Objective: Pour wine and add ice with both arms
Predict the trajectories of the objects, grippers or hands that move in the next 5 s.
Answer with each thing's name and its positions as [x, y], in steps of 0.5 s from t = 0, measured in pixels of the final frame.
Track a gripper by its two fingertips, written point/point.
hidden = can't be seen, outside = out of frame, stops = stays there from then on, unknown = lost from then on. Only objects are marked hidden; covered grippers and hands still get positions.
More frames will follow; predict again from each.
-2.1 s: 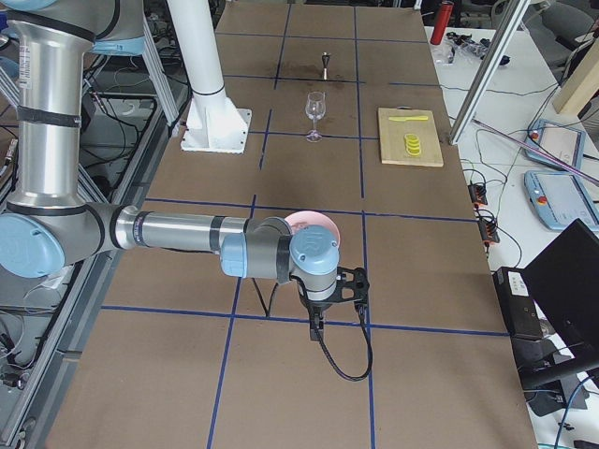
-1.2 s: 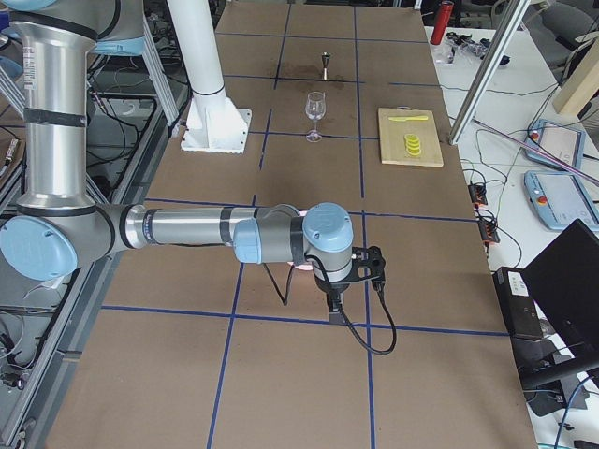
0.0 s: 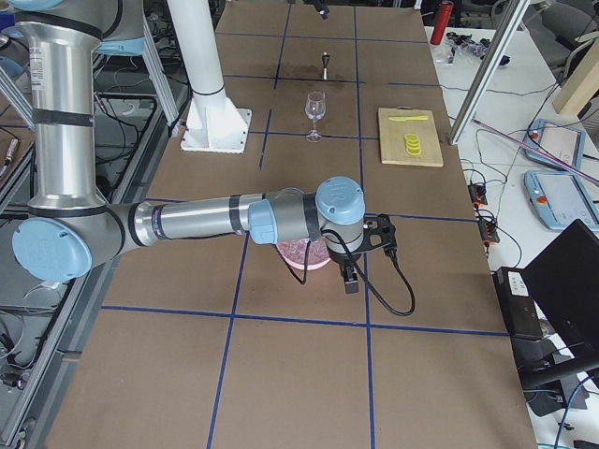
steel jigger: [325, 65] [325, 65] [325, 65] [325, 65] [325, 65] [325, 65] [325, 65] [325, 65] [326, 59] [328, 52] [329, 47]
robot's left gripper: [327, 15]/[325, 20] [310, 35]/[310, 42] [308, 54]/[308, 64] [314, 60]/[314, 70] [323, 64]/[324, 73] [329, 61]/[331, 69] [331, 64]/[333, 70] [332, 66]/[333, 70] [334, 62]/[334, 64] [336, 52]/[337, 54] [338, 50]/[338, 52]

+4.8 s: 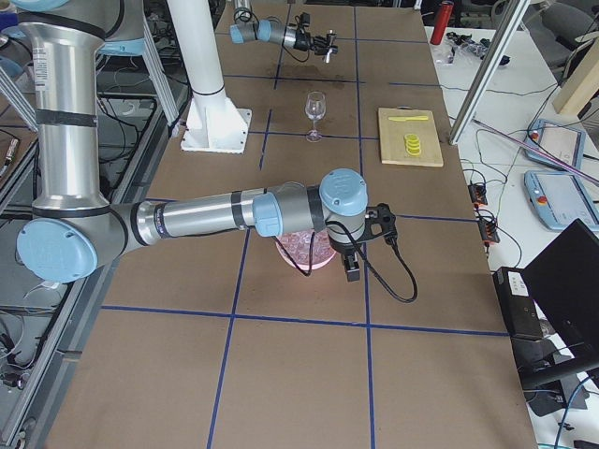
steel jigger: [329, 47] [329, 48] [329, 49] [327, 56] [325, 62] [323, 68] stops
robot's left gripper: [337, 49]/[337, 51] [339, 50]/[339, 53] [339, 53]/[339, 55] [336, 64]/[335, 66] [336, 71]/[335, 74] [332, 73]/[330, 77] [327, 76]/[325, 80] [328, 75]/[327, 80] [329, 72]/[328, 76] [330, 68]/[329, 72] [331, 64]/[330, 68]
robot's right gripper: [343, 242]/[351, 274] [342, 242]/[350, 274] [344, 242]/[352, 274] [345, 240]/[353, 272] [346, 235]/[352, 267] [346, 219]/[348, 250] [345, 212]/[346, 242] stops

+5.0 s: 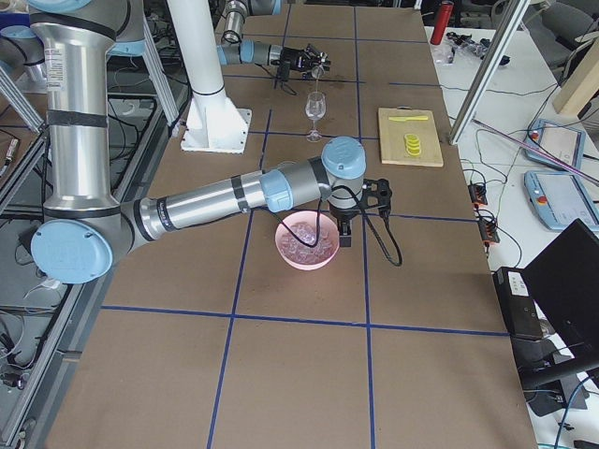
steel jigger: [319, 67] [318, 67] [316, 64] [315, 60] [313, 57] [312, 60] [311, 63] [312, 63] [314, 61] [316, 60] [320, 58]
robot's left gripper: [331, 64]/[330, 68] [330, 63]/[329, 68] [327, 65]/[326, 70] [325, 60]/[324, 64] [323, 61]/[322, 64] [321, 65]/[319, 67] [321, 66]/[320, 68] [321, 60]/[320, 62] [322, 60]/[321, 63] [325, 64]/[324, 67] [329, 59]/[328, 63]

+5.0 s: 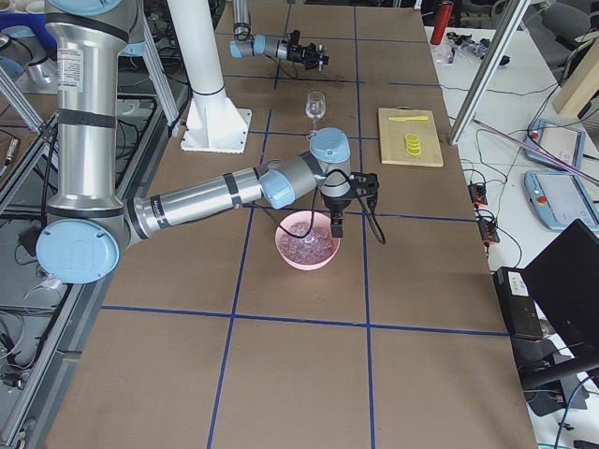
clear ice cube: [303, 244] [303, 244] [303, 244] [303, 244] [303, 244] [303, 244] [303, 244] [303, 243] [304, 235] [304, 228] [305, 222]
robot's right gripper: [341, 208]/[339, 235] [341, 208]/[340, 235] [336, 212]/[334, 238] [326, 214]/[322, 239] [319, 215]/[314, 238] [313, 224]/[307, 246] [311, 229]/[306, 249] [310, 234]/[308, 245] [310, 233]/[309, 239] [311, 219]/[310, 226] [312, 212]/[311, 219]

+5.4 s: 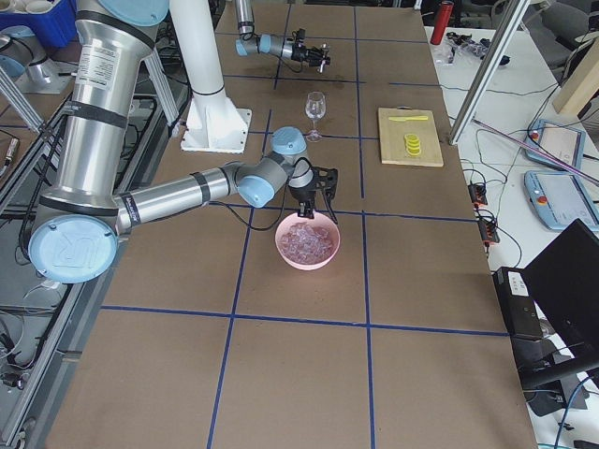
clear ice cube: [305, 217] [305, 217] [305, 217] [305, 217] [306, 216] [306, 215] [306, 214] [307, 214] [308, 207] [310, 186] [313, 165]
robot's left gripper: [330, 61]/[330, 63] [330, 63]/[330, 65] [330, 64]/[329, 66] [329, 64]/[329, 68] [329, 64]/[328, 70] [328, 62]/[325, 73] [327, 61]/[323, 73] [323, 63]/[317, 75] [318, 61]/[311, 71] [319, 55]/[312, 65] [319, 44]/[311, 54]
robot's right gripper: [312, 211]/[311, 218] [313, 211]/[311, 218] [313, 211]/[311, 218] [313, 211]/[311, 218] [313, 210]/[311, 217] [313, 209]/[312, 216] [313, 208]/[312, 215] [313, 208]/[312, 215] [313, 207]/[312, 214] [311, 196]/[310, 203] [318, 157]/[317, 164]

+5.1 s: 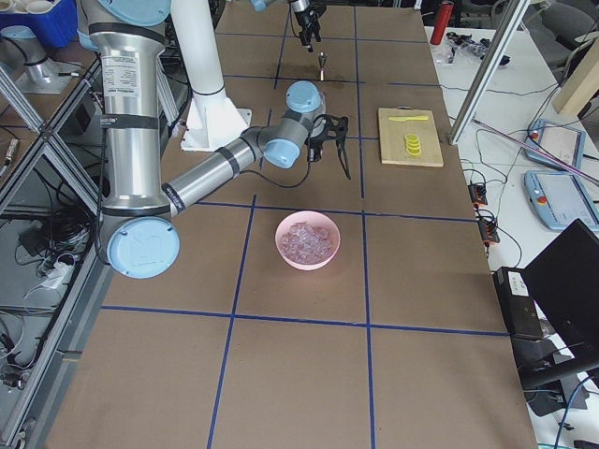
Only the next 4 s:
clear ice cube: [314, 161] [311, 138] [309, 115] [307, 97] [309, 97] [310, 96] [311, 97] [313, 104] [314, 110]
robot's left gripper: [319, 42]/[312, 52] [328, 27]/[319, 37] [334, 17]/[325, 28] [335, 17]/[325, 27] [335, 17]/[326, 27] [335, 17]/[326, 28] [335, 17]/[326, 27] [335, 16]/[327, 27] [337, 8]/[327, 17]
robot's right gripper: [320, 148]/[318, 155] [322, 106]/[321, 113] [311, 91]/[309, 98] [307, 90]/[306, 96] [312, 89]/[311, 95] [313, 89]/[312, 95] [315, 82]/[311, 99] [322, 84]/[317, 105] [329, 109]/[327, 127]

